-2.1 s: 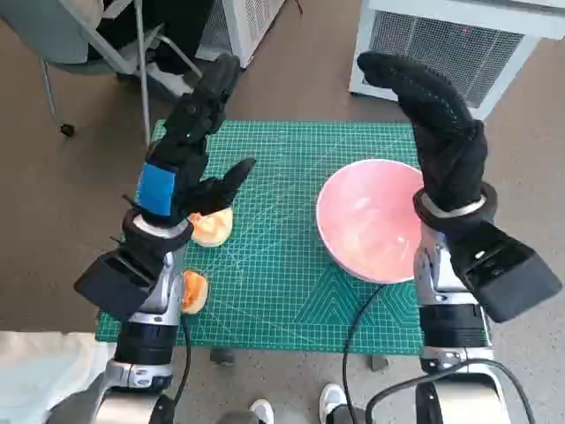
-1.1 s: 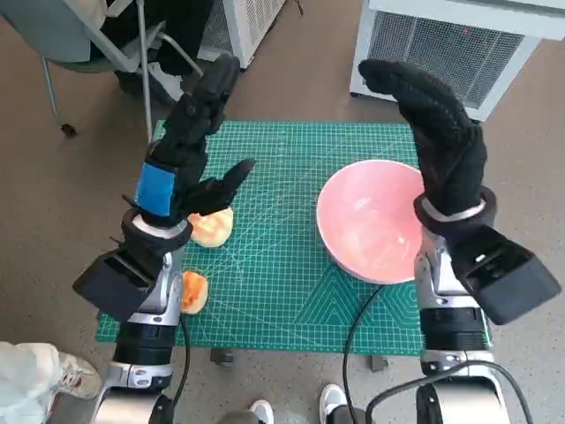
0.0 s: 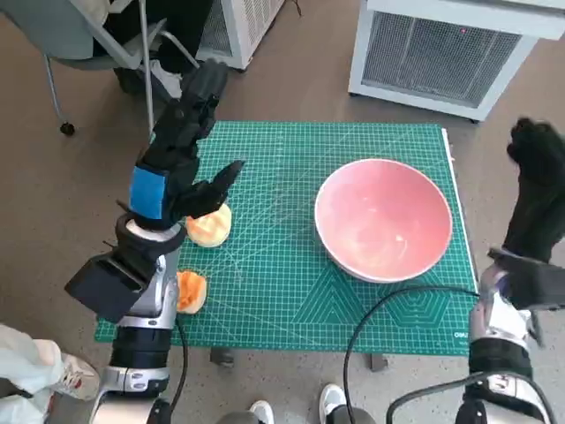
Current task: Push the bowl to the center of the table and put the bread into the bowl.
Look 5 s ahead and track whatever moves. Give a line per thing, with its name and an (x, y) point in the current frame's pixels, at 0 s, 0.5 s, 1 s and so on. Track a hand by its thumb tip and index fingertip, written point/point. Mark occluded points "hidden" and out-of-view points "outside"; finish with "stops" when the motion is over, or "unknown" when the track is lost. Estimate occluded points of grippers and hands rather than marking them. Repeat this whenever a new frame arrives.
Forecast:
pink bowl: (385, 221) (385, 221) (379, 219) (353, 209) (331, 206) (323, 205) stops
hand on the left: (242, 163)/(220, 64) (239, 163)/(218, 65) (232, 161)/(210, 66) (226, 163)/(204, 68) (218, 168)/(193, 73) (204, 181)/(177, 90) (176, 219)/(163, 128) (161, 275)/(179, 198) (161, 316)/(193, 249) (170, 319)/(201, 259) (182, 304)/(206, 252)
hand on the right: (563, 163)/(523, 123) (529, 181)/(488, 157) (494, 173)/(454, 160) (469, 160)/(429, 149) (447, 144)/(408, 135) (444, 126)/(402, 115) (485, 95)/(422, 66) (496, 104)/(406, 46) (488, 125)/(384, 61) (484, 128)/(378, 67) (481, 131)/(375, 70)

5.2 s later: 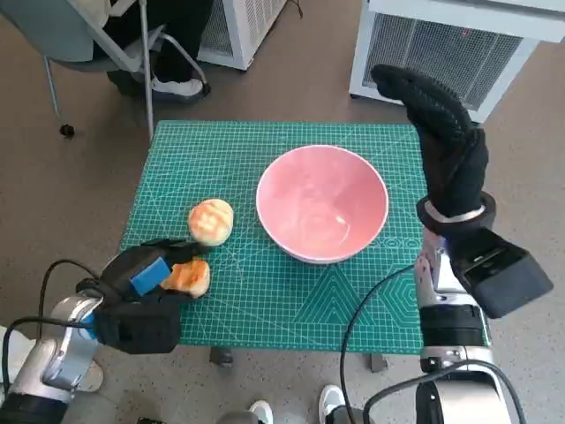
long ridged bread: (174, 276) (170, 266) (182, 248) (255, 197) (305, 170) (312, 199) (319, 210) (325, 212) (326, 219) (326, 212) (325, 214)
hand on the left: (187, 299)/(208, 249) (185, 292)/(207, 244) (197, 276)/(222, 230) (267, 227)/(298, 181) (315, 200)/(348, 155) (314, 207)/(350, 168) (295, 205)/(334, 146) (252, 196)/(282, 122) (206, 192)/(224, 119) (204, 208)/(219, 145) (212, 217)/(231, 170)

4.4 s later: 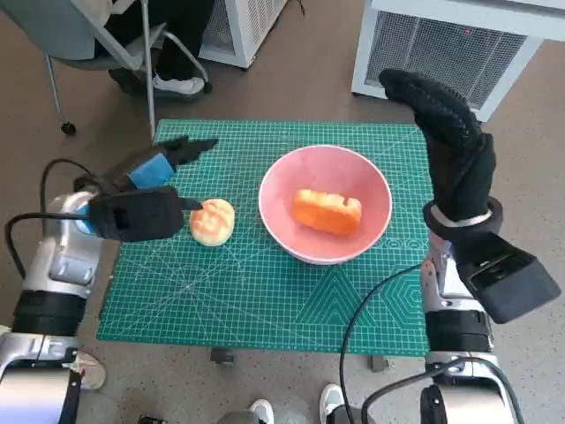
round bread bun: (210, 223) (210, 223) (210, 223) (205, 217) (199, 211) (212, 186) (239, 149) (285, 145) (309, 163) (323, 183) (321, 189)
hand on the left: (202, 206)/(217, 140) (211, 215)/(228, 165) (219, 225)/(240, 189) (215, 220)/(235, 192) (208, 212)/(226, 190) (222, 191)/(239, 168) (250, 161)/(267, 132) (300, 160)/(318, 133) (319, 172)/(346, 128) (325, 179)/(359, 112) (312, 158)/(329, 70)
hand on the right: (488, 136)/(382, 75) (488, 135)/(381, 74) (488, 134)/(381, 73) (489, 136)/(381, 72) (490, 137)/(383, 72) (490, 138)/(383, 73) (489, 139)/(382, 74) (489, 143)/(386, 76) (495, 143)/(391, 72) (502, 142)/(396, 67) (511, 133)/(402, 57)

